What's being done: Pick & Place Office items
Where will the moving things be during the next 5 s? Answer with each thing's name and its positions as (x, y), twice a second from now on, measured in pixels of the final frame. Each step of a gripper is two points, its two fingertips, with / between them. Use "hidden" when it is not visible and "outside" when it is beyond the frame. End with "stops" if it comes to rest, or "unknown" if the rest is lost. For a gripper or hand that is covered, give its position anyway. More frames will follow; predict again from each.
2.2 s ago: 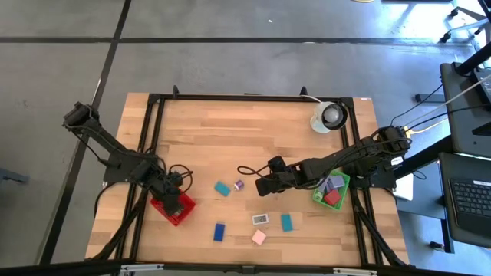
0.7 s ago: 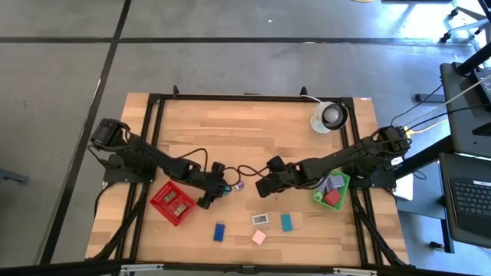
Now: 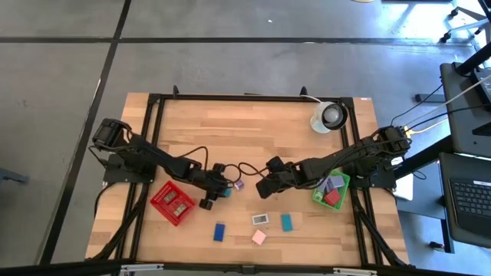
teal rectangular block: (223, 190) (230, 180) (226, 163) (214, 185) hidden hidden (166, 200) stops
robot's left gripper: (228, 189)/(225, 196) (238, 176)/(236, 185) (228, 156)/(226, 168) (219, 184)/(219, 191) (169, 196)/(172, 203) (169, 192)/(173, 198) (169, 191)/(173, 199) (181, 192)/(184, 202) (205, 168)/(209, 179) (205, 168)/(211, 178) (202, 176)/(210, 183)
robot's right gripper: (260, 182)/(268, 177) (260, 181)/(268, 176) (258, 175)/(267, 170) (258, 174)/(266, 170) (258, 172)/(266, 167) (258, 172)/(266, 167) (258, 172)/(266, 167) (258, 172)/(266, 167) (257, 174)/(265, 169) (248, 181)/(249, 170) (242, 192)/(240, 181)

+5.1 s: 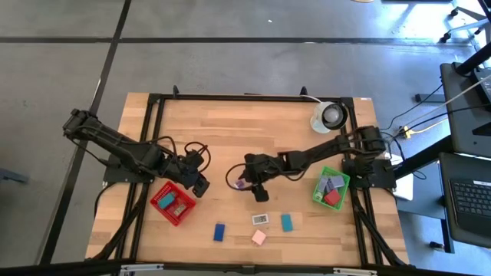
small purple and white item: (239, 185) (239, 185) (239, 179) (239, 169) (251, 167) (262, 165) (269, 163) hidden hidden hidden hidden
robot's left gripper: (202, 176)/(210, 184) (203, 173)/(210, 181) (203, 170)/(211, 178) (203, 168)/(211, 176) (204, 148)/(214, 155) (205, 134)/(216, 141) (214, 137)/(223, 146) (214, 135)/(223, 143) (215, 133)/(224, 141) (215, 133)/(224, 141) (217, 139)/(226, 148)
robot's right gripper: (241, 191)/(239, 180) (240, 189)/(238, 178) (239, 188)/(238, 182) (237, 173)/(237, 167) (247, 141)/(249, 134) (258, 144)/(260, 138) (287, 182)/(291, 178) (326, 194)/(333, 191) (332, 188)/(339, 186) (327, 187)/(336, 186) (325, 189)/(338, 187)

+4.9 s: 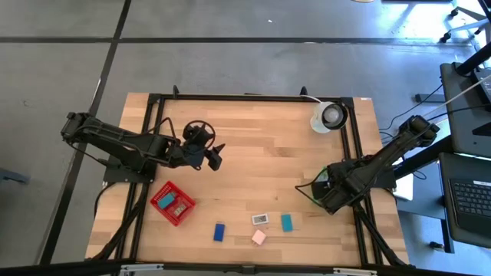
dark blue rectangular block: (219, 232) (219, 232) (219, 232) (219, 232) (219, 232) hidden hidden hidden (236, 194) stops
robot's left gripper: (216, 136)/(225, 144) (225, 160)/(230, 171) (236, 203)/(240, 213) (220, 233)/(228, 238) (215, 220)/(225, 222) (217, 226)/(227, 227) (221, 222)/(230, 227) (235, 191)/(242, 197) (237, 189)/(241, 199) (234, 188)/(239, 200) (238, 185)/(243, 199)
robot's right gripper: (325, 188)/(338, 187) (319, 190)/(332, 186) (319, 192)/(330, 184) (316, 189)/(325, 179) (314, 187)/(323, 177) (313, 185)/(322, 175) (312, 183)/(321, 173) (310, 185)/(319, 175) (308, 187)/(317, 177) (307, 184)/(316, 174) (306, 183)/(315, 174)

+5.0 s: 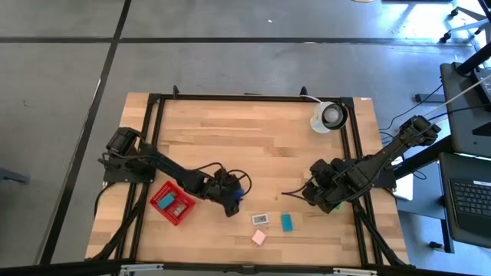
dark blue rectangular block: (237, 196) (237, 195) (237, 194) (237, 187) (237, 186) (237, 186) (236, 186) (236, 186) hidden (247, 170) (244, 170)
robot's left gripper: (238, 185)/(243, 199) (236, 187)/(239, 202) (234, 187)/(239, 201) (232, 181)/(238, 194) (233, 182)/(243, 190) (235, 177)/(244, 187) (235, 177)/(243, 187) (237, 178)/(241, 184) (249, 177)/(252, 184) (255, 164)/(258, 172) (253, 157)/(256, 166)
robot's right gripper: (306, 183)/(315, 174) (306, 183)/(315, 174) (306, 184)/(315, 174) (304, 185)/(314, 175) (304, 185)/(313, 175) (304, 186)/(313, 177) (304, 186)/(313, 177) (304, 186)/(313, 177) (304, 186)/(313, 177) (302, 181)/(311, 172) (297, 174)/(307, 166)

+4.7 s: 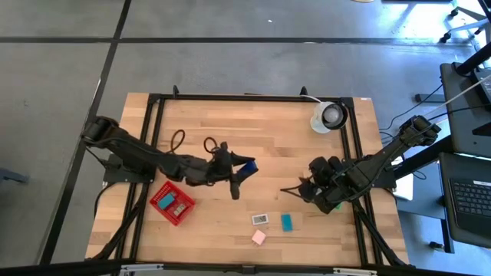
dark blue rectangular block: (247, 170) (242, 171) (236, 171) hidden hidden hidden hidden hidden (176, 209) stops
robot's left gripper: (255, 160)/(258, 168) (253, 156)/(256, 165) (245, 165)/(247, 172) (198, 191)/(199, 199) (178, 197)/(180, 204) (180, 196)/(180, 204) (183, 199)/(184, 209) (182, 203)/(183, 212) (202, 195)/(202, 205) (215, 166)/(219, 175) (217, 162)/(220, 170)
robot's right gripper: (300, 178)/(310, 169) (296, 171)/(307, 163) (294, 163)/(305, 157) (291, 154)/(303, 150) (289, 148)/(301, 145) (289, 145)/(301, 143) (289, 145)/(301, 142) (284, 168)/(294, 162) (273, 192)/(276, 179) (267, 217)/(265, 203) (266, 225)/(262, 212)

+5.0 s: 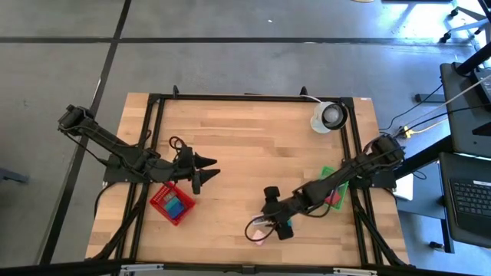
small white box with dark label: (260, 219) (260, 219) (260, 220) (260, 218) (260, 195) (259, 160) (257, 149) (256, 150) stops
robot's left gripper: (217, 162)/(220, 170) (218, 162)/(220, 170) (218, 162)/(220, 170) (218, 162)/(220, 170) (219, 157)/(220, 163) (217, 151)/(219, 156) (228, 148)/(231, 152) (242, 149)/(246, 149) (245, 153)/(250, 152) (246, 148)/(250, 148) (247, 149)/(250, 149)
robot's right gripper: (266, 225)/(262, 212) (264, 227)/(259, 213) (264, 229)/(260, 216) (263, 225)/(261, 218) (257, 201)/(257, 192) (257, 160)/(261, 152) (256, 150)/(260, 143) (254, 162)/(257, 155) (253, 160)/(256, 153) (250, 155)/(253, 148) (250, 154)/(253, 147)

